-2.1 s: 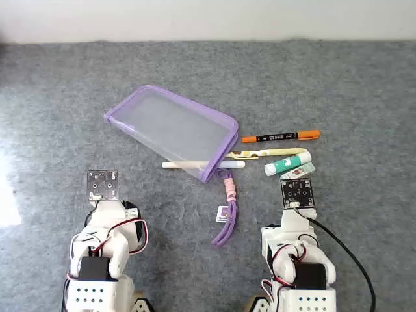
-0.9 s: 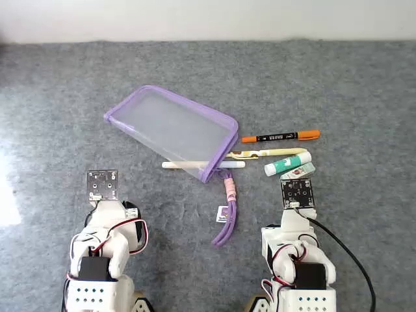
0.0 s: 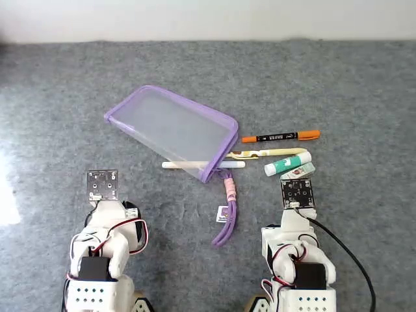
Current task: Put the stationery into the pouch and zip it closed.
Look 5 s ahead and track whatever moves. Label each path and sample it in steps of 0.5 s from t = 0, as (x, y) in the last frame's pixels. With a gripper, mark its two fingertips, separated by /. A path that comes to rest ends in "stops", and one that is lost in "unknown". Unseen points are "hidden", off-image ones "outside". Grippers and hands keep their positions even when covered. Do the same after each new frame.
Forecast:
left gripper: (120, 205)/(125, 203) (120, 205)/(125, 203) (120, 205)/(125, 203) (119, 206)/(125, 204) (119, 211)/(124, 209) (119, 216)/(125, 215) stops
right gripper: (273, 226)/(280, 226) (273, 226)/(280, 226) (273, 226)/(280, 226) (273, 226)/(280, 226) (271, 226)/(278, 226) (268, 227)/(274, 226) (266, 207)/(272, 206) (258, 188)/(269, 185) (242, 185)/(258, 180) (226, 187)/(244, 180) (224, 186)/(234, 182)

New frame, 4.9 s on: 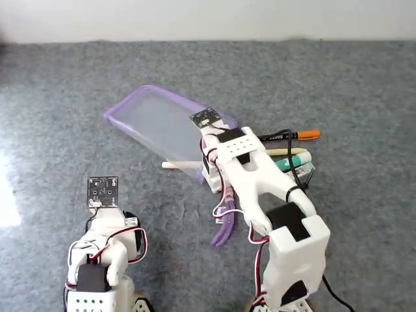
purple mesh zipper pouch: (174, 131) (172, 131) (175, 129) (169, 129) (164, 129) (162, 130) (161, 132) (160, 137) stops
left gripper: (119, 216)/(125, 215) (119, 216)/(125, 215) (119, 216)/(125, 215) (126, 203)/(134, 203) (134, 189)/(143, 190) (130, 165)/(165, 168) (134, 159)/(172, 164) (137, 160)/(175, 165) (137, 160)/(174, 164) (139, 160)/(167, 163) (139, 162)/(153, 164)
right gripper: (224, 187)/(235, 183) (222, 183)/(230, 180) (217, 169)/(226, 164) (204, 164)/(212, 159) (190, 159)/(198, 153) (185, 161)/(193, 155) (184, 164)/(192, 158) (182, 172)/(190, 165) (181, 176)/(189, 170) (180, 179)/(188, 172) (188, 179)/(195, 171)

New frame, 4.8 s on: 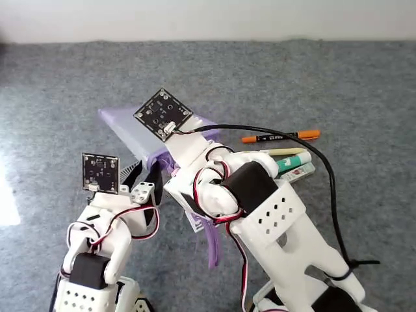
purple mesh zipper pouch: (159, 136) (166, 142) (173, 148) (182, 153) (187, 153) (172, 158) (156, 172) (144, 180) (139, 182) (136, 183) (134, 183)
left gripper: (142, 160)/(157, 162) (135, 165)/(147, 166) (129, 170)/(137, 171) (122, 173)/(140, 175) (127, 164)/(159, 172) (127, 166)/(135, 172) (115, 183)/(122, 187) (108, 189)/(117, 192) (95, 191)/(103, 193) (87, 192)/(94, 194) (85, 192)/(93, 194)
right gripper: (180, 181)/(187, 174) (199, 174)/(206, 167) (218, 167)/(225, 160) (234, 163)/(241, 156) (234, 163)/(241, 156) (214, 169)/(222, 162) (205, 151)/(213, 144) (194, 164)/(207, 153) (236, 154)/(254, 144) (261, 147)/(281, 136) (260, 144)/(278, 130)

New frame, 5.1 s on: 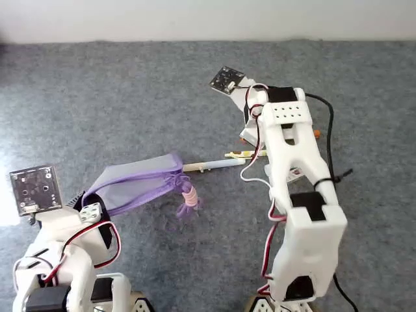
purple mesh zipper pouch: (134, 183) (135, 184) (135, 183) (135, 183) (135, 183) (135, 176) (135, 168) (136, 164) (137, 166) (138, 167) (139, 170)
orange and black marker: (281, 136) (280, 136) (273, 125) (281, 111) (283, 99) (252, 118) (220, 138) (186, 148) (146, 144) (116, 150) (115, 179)
yellow patterned pen: (266, 153) (266, 153) (257, 151) (257, 151) (257, 151) hidden hidden hidden hidden (257, 151) (257, 151)
left gripper: (85, 192)/(92, 194) (86, 193)/(94, 195) (86, 193)/(94, 195) (86, 193)/(94, 195) (86, 193)/(94, 195) (89, 182)/(95, 185) (91, 171)/(97, 175) (94, 164)/(99, 168) stops
right gripper: (260, 143)/(278, 129) (265, 142)/(271, 133) (261, 125)/(266, 118) (267, 105)/(272, 99) (266, 83)/(272, 77) (238, 96)/(246, 91) (209, 110)/(220, 105) (176, 119)/(188, 113) (133, 121)/(144, 114) (107, 130)/(121, 117) (158, 147)/(175, 131)

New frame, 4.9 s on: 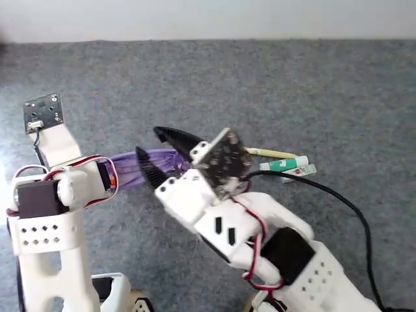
purple mesh zipper pouch: (140, 168) (138, 174) (138, 174) (137, 174) (136, 173) (135, 172) (136, 173) (135, 169) (133, 162) stops
orange and black marker: (116, 179) (112, 180) (110, 180) (110, 180) (110, 180) (110, 179) (110, 179) (110, 177) (109, 174) stops
pastel white pen: (205, 163) (205, 163) (205, 163) hidden hidden hidden (214, 156) (216, 146) (190, 132) (144, 116) (135, 137)
left gripper: (97, 165)/(101, 169) (94, 169)/(98, 173) (92, 169)/(97, 173) (92, 169)/(97, 173) (92, 169)/(97, 173) (92, 169)/(97, 173) (92, 169)/(97, 173) (92, 166)/(97, 170) (91, 161)/(96, 165) stops
right gripper: (136, 147)/(154, 128) (242, 146)/(260, 141) (246, 163)/(263, 155) (231, 164)/(244, 156) (217, 166)/(226, 158) (202, 167)/(207, 159) (208, 155)/(213, 148) (208, 141)/(214, 135) (179, 127)/(189, 122) (133, 116)/(148, 107) (130, 131)/(147, 115)

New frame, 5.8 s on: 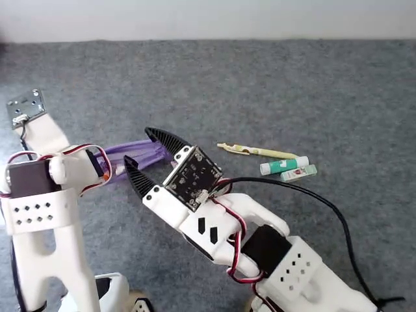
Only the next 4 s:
yellow patterned pen: (257, 151) hidden hidden (257, 151) (258, 144) (258, 135) (259, 126) (209, 137) (147, 125)
green and white glue stick: (284, 165) (284, 165) (284, 165) (284, 165) (277, 173) (268, 182) (259, 192) hidden (259, 192)
pale green eraser: (298, 173) (298, 173) (298, 173) (298, 173) (300, 183) (302, 196) (304, 209) hidden hidden
right gripper: (124, 157)/(146, 129) (217, 122)/(242, 112) (227, 137)/(247, 125) (238, 152)/(251, 138) (242, 145)/(252, 133) (244, 132)/(252, 123) (246, 120)/(252, 114) (197, 117)/(207, 114) (134, 103)/(148, 99)

